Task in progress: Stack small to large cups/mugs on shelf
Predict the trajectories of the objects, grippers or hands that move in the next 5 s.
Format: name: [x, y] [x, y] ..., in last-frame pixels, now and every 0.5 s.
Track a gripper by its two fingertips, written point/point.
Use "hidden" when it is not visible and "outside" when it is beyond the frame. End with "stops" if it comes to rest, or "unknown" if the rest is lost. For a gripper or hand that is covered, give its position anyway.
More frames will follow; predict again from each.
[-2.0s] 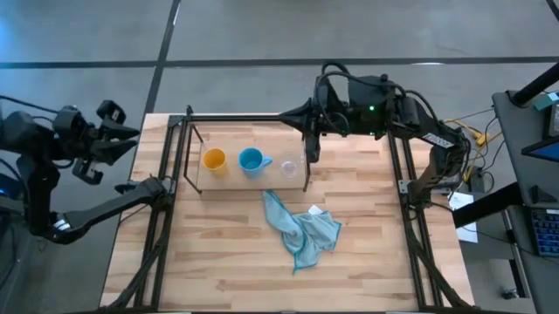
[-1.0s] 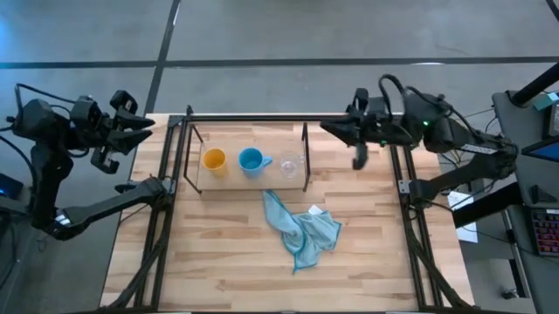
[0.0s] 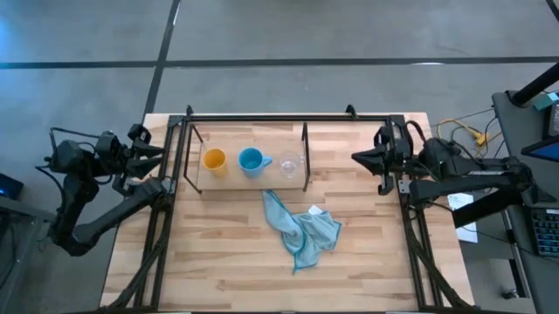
robot's left gripper: [174, 145]/[172, 152] [175, 149]/[174, 155] [183, 147]/[181, 154] [202, 147]/[202, 152] [209, 151]/[208, 156] [211, 152]/[210, 157] [212, 154]/[212, 158] [210, 152]/[210, 157] [211, 158]/[210, 163] [212, 176]/[210, 182] [213, 177]/[210, 182]
robot's right gripper: [351, 155]/[351, 155] [356, 163]/[356, 163] [360, 165]/[360, 165] [365, 162]/[365, 162] stops

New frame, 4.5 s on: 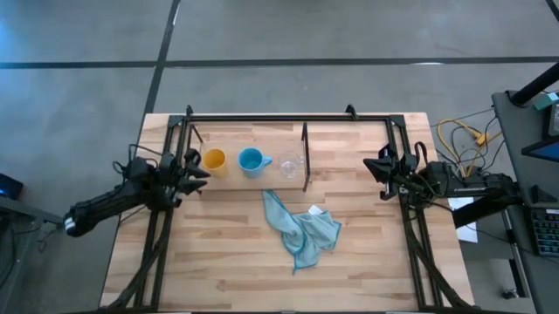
robot's left gripper: [212, 176]/[210, 182] [213, 177]/[210, 182] [213, 176]/[210, 182] [214, 159]/[213, 165] [218, 167]/[217, 173] [218, 167]/[217, 173] [212, 166]/[211, 172] stops
robot's right gripper: [364, 160]/[364, 160] [364, 160]/[364, 160] [364, 160]/[364, 160] [364, 160]/[364, 160] [364, 160]/[364, 160] [364, 160]/[364, 160] [364, 160]/[364, 160] [372, 156]/[372, 156] stops

